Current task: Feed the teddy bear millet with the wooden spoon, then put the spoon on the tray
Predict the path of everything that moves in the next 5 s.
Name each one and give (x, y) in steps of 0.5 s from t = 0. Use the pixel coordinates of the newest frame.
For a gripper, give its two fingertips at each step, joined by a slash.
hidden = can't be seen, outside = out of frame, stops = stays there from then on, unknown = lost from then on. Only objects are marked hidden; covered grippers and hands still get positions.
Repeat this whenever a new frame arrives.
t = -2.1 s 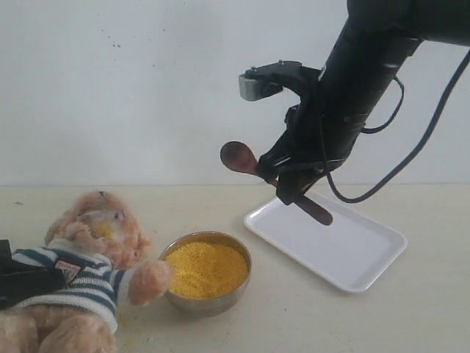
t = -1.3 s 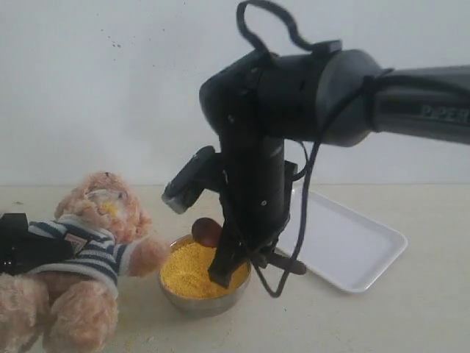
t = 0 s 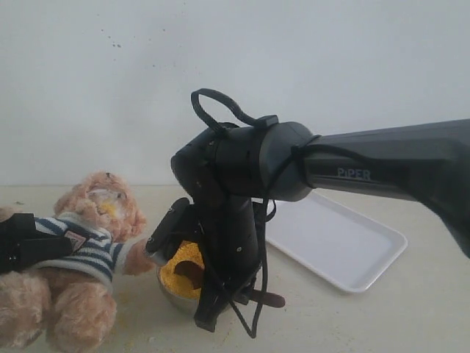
wooden spoon: (227, 286) (234, 285) (227, 275) (220, 265) (220, 262) (209, 277) (181, 288) (156, 299) (164, 270) (160, 264) (162, 263)
teddy bear in striped sweater: (70, 263) (70, 263) (71, 265) (72, 266) (70, 278) (72, 302) (77, 324) stops
robot's left gripper: (62, 259)/(73, 248) (62, 259)/(73, 248) (62, 259)/(73, 248) (68, 262)/(78, 251) (51, 276)/(64, 266) (44, 332)/(58, 322) (47, 350)/(61, 336) stops
robot's right gripper: (241, 299)/(244, 290) (247, 300)/(252, 292) (233, 306)/(239, 301) (236, 295)/(242, 292) (224, 269)/(230, 266) (234, 280)/(241, 277) (191, 309)/(199, 305) (168, 322)/(176, 317) (177, 294)/(184, 287) (164, 291)/(171, 282) (176, 290)/(181, 280)

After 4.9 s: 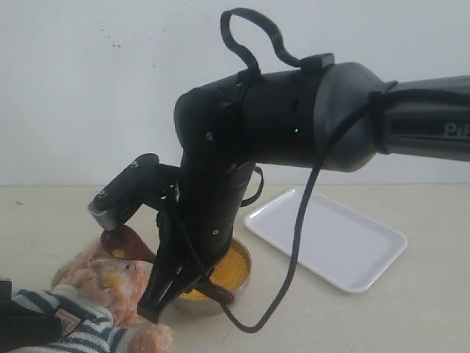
wooden spoon: (163, 263) (157, 263) (167, 249) (275, 201) (334, 181) (333, 196) (326, 216) (326, 232) (328, 235) stops
robot's right gripper: (180, 286)/(186, 277) (175, 280)/(180, 269) (185, 266)/(190, 256) (275, 210)/(282, 207) (362, 189)/(369, 188) (336, 218)/(343, 218) (326, 243)/(332, 242) (327, 248)/(333, 248) (330, 248)/(336, 248) stops

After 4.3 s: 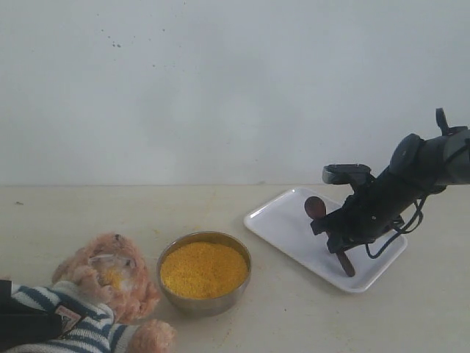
teddy bear in striped sweater: (77, 318) (77, 318) (77, 317) (77, 316) (76, 291) (79, 285) (79, 283) (78, 280) (76, 280) (71, 283) (71, 284)
robot's left gripper: (48, 342)/(62, 329) (48, 342)/(62, 329) (48, 342)/(62, 329) (49, 340)/(62, 327) (54, 303)/(65, 290) (57, 297)/(68, 283) (57, 291)/(67, 277) (57, 291)/(68, 278) (56, 292)/(66, 279) (51, 292)/(63, 282) (50, 292)/(62, 282)
robot's right gripper: (331, 248)/(337, 247) (331, 248)/(337, 248) (318, 247)/(350, 244) (312, 199)/(345, 201) (343, 146)/(344, 146) outside outside outside outside outside outside

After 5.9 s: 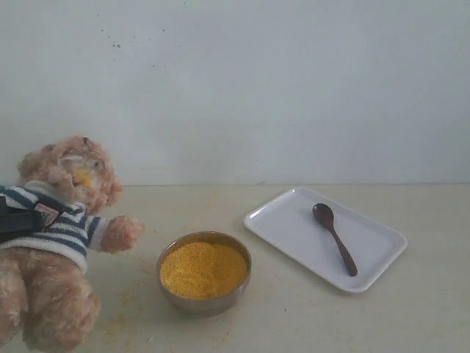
teddy bear in striped sweater: (53, 239) (65, 265) (77, 289) stops
robot's left gripper: (30, 230)/(44, 222) (56, 260)/(68, 252) (43, 299)/(86, 267) (17, 256)/(59, 224) outside outside outside outside outside outside outside

